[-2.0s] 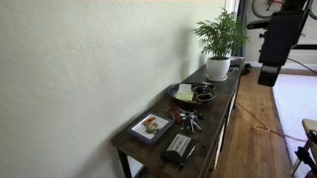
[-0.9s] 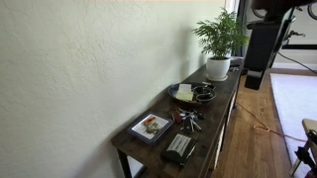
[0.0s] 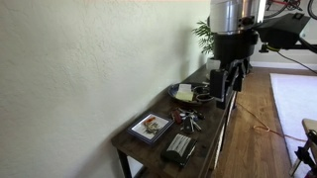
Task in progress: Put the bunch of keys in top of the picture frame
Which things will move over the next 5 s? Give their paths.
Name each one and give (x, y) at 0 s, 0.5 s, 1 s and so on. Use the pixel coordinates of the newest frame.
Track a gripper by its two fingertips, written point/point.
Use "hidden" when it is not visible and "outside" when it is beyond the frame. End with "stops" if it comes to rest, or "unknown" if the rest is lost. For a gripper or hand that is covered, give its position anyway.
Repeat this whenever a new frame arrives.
gripper: (236, 90)/(221, 106) (233, 94)/(219, 110) (208, 105)/(193, 120) (201, 108)/(185, 120) (202, 109)/(185, 121) (205, 112)/(188, 123) (203, 118)/(187, 128) (200, 118)/(182, 126) (201, 115)/(183, 122) (199, 117)/(182, 123) (195, 120)/(184, 124)

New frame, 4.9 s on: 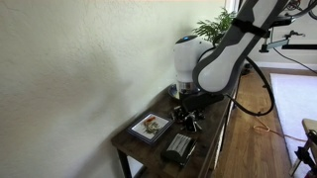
bunch of keys with black fob: (191, 124) (192, 128) (189, 127) (183, 123) (178, 119) (172, 115) (161, 116) (154, 123) (155, 128) (155, 128) (157, 131)
gripper: (196, 120)/(184, 124) (190, 121)/(186, 122) (189, 121)/(185, 122) (185, 121)/(181, 122) (181, 113)/(177, 114) (173, 106)/(169, 107) (162, 105)/(157, 107) (157, 114)/(153, 115) (157, 120)/(154, 122) (158, 121)/(154, 122) (165, 120)/(153, 126)

